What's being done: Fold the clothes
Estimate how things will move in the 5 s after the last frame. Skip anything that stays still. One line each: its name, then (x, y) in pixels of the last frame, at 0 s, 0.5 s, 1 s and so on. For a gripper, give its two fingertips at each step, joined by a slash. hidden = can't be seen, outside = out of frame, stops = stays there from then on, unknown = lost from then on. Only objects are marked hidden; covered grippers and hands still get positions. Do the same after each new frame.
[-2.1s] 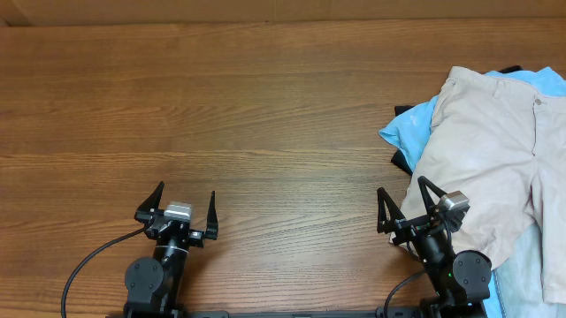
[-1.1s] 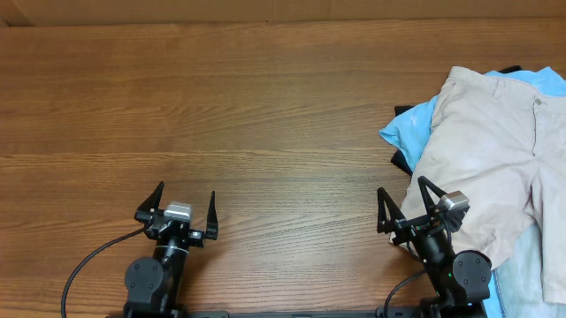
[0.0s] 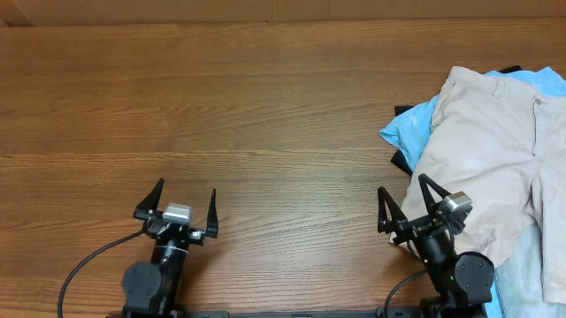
beige shorts: (497, 170) (497, 170) (497, 170) (497, 170) (497, 170) (492, 148) (447, 121) (349, 142) (329, 147) (329, 147) (319, 145)
robot's left gripper: (164, 180)/(213, 190) (147, 165)/(205, 181) (161, 128)/(214, 144) (184, 138)/(229, 151) (186, 136)/(231, 149) (161, 118)/(212, 126) (47, 102)/(114, 82) (35, 102)/(104, 81) (138, 59)/(183, 57) (193, 108)/(227, 107) (207, 114)/(219, 113)
robot's right gripper: (381, 190)/(420, 177) (394, 185)/(436, 177) (382, 117)/(428, 122) (434, 111)/(470, 133) (425, 136)/(445, 145) (480, 91)/(480, 91) (324, 60)/(330, 58) (261, 94)/(314, 73) (373, 50)/(424, 71) (390, 65)/(441, 87) (381, 88)/(429, 106)

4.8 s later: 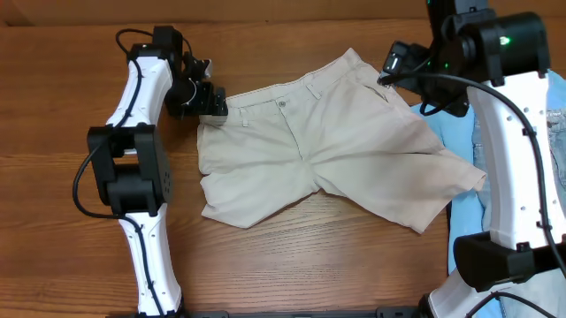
beige shorts: (329, 147) (305, 143) (209, 132) (167, 130) (162, 132) (162, 132) (162, 132) (162, 132) (162, 132) (168, 128) (193, 116)
robot's left gripper: (197, 112)/(227, 112) (188, 118)/(189, 118) (56, 160)/(57, 159) (69, 90)/(85, 80) (28, 72)/(55, 60) (51, 90)/(90, 79) (64, 110)/(102, 97) (137, 177)/(171, 163) (144, 202)/(185, 186) (182, 191)/(183, 190) (223, 143)/(223, 143)
robot's right gripper: (385, 80)/(434, 100) (377, 103)/(424, 118) (337, 124)/(378, 128) (282, 149)/(312, 151) (213, 175)/(246, 175) (203, 175)/(234, 178) (187, 183)/(216, 192) (279, 138)/(311, 150) (281, 143)/(314, 150) (282, 143)/(315, 150) (271, 147)/(302, 157)

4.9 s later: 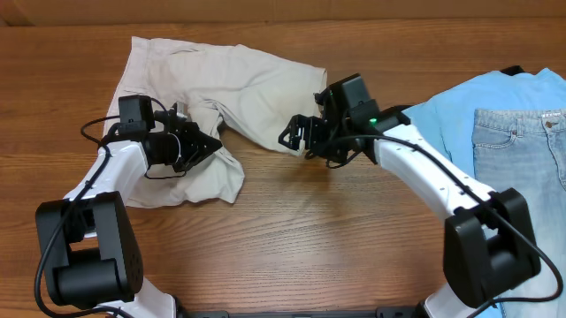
beige shorts: (187, 118) (217, 108) (216, 108) (218, 107) (219, 107) (221, 106) (218, 111) (218, 114) (221, 121) (237, 127) (260, 126)
robot's left gripper: (220, 145)/(220, 145) (224, 112)/(224, 112) (210, 127)/(210, 127) (200, 132)/(200, 132) (201, 118)/(201, 118) (196, 98)/(196, 98) (190, 99)/(191, 98) (190, 99)/(191, 98) (168, 111)/(197, 98) (164, 149)/(197, 134) (195, 203)/(224, 191)
robot's right gripper: (278, 143)/(311, 152) (241, 169)/(273, 178) (262, 160)/(291, 173) (218, 163)/(242, 165) (203, 166)/(225, 164) (201, 178)/(229, 176) (195, 152)/(220, 147) (199, 142)/(212, 138) (263, 165)/(263, 165) (389, 133)/(389, 133) (396, 129)/(397, 129)

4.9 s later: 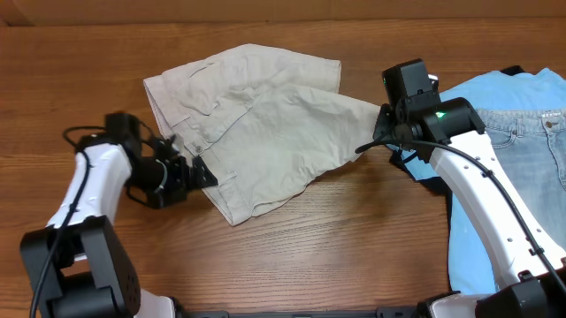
beige shorts: (260, 126) (260, 126) (255, 129) (248, 133) (245, 135) stops
robot's left gripper: (187, 197)/(216, 182) (214, 205)/(242, 199) (236, 210)/(237, 209) (159, 191)/(159, 191) (150, 199)/(172, 183) (149, 221)/(171, 206) (133, 206)/(162, 187) (127, 214)/(161, 192) (127, 214)/(162, 192) (144, 210)/(177, 191) (159, 207)/(159, 207)
robot's right gripper: (396, 129)/(397, 129) (396, 128)/(397, 129) (397, 128)/(397, 129) (380, 147)/(386, 149) (362, 152)/(378, 155) (351, 157)/(384, 161) (340, 184)/(368, 187) (350, 153)/(350, 153) (354, 134)/(392, 139) (342, 171)/(372, 175) (358, 184)/(359, 184)

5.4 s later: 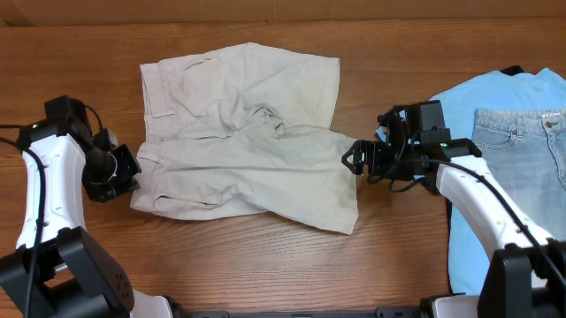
robot's left gripper: (138, 186)/(138, 186) (139, 187)/(139, 187) (131, 177)/(131, 176) (121, 177)/(144, 163) (125, 192)/(151, 175) (123, 202)/(151, 184) (121, 201)/(150, 183) (123, 209)/(154, 189) (143, 225)/(159, 212) (140, 236)/(166, 214) (150, 216)/(154, 212)
robot's right gripper: (343, 162)/(375, 165) (343, 188)/(343, 188) (357, 135)/(358, 135) (347, 140)/(371, 144) (347, 180)/(369, 186) (339, 180)/(352, 186) (341, 194)/(342, 194) (354, 170)/(355, 170) stops

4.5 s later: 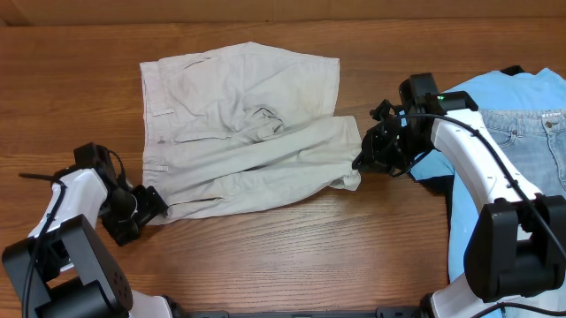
beige shorts: (241, 130) (241, 130) (237, 131) (218, 138) (198, 144) (206, 131) (220, 112) (230, 113) (234, 137) (238, 160) (239, 164)
robot's left gripper: (140, 236)/(166, 214) (150, 216)/(154, 212) (137, 197)/(138, 196) (26, 80)/(27, 80) outside outside (74, 38)/(77, 36) (125, 121)/(125, 120) (121, 181)/(125, 180) (113, 229)/(146, 211) (128, 170)/(128, 170)
robot's right gripper: (355, 168)/(355, 168) (355, 168)/(356, 168) (368, 160)/(368, 160) (417, 91)/(417, 91) (432, 102)/(432, 102) outside (395, 23)/(395, 23) (362, 140)/(362, 140) (368, 166)/(369, 166) (378, 195)/(402, 198) (365, 137)/(367, 137)

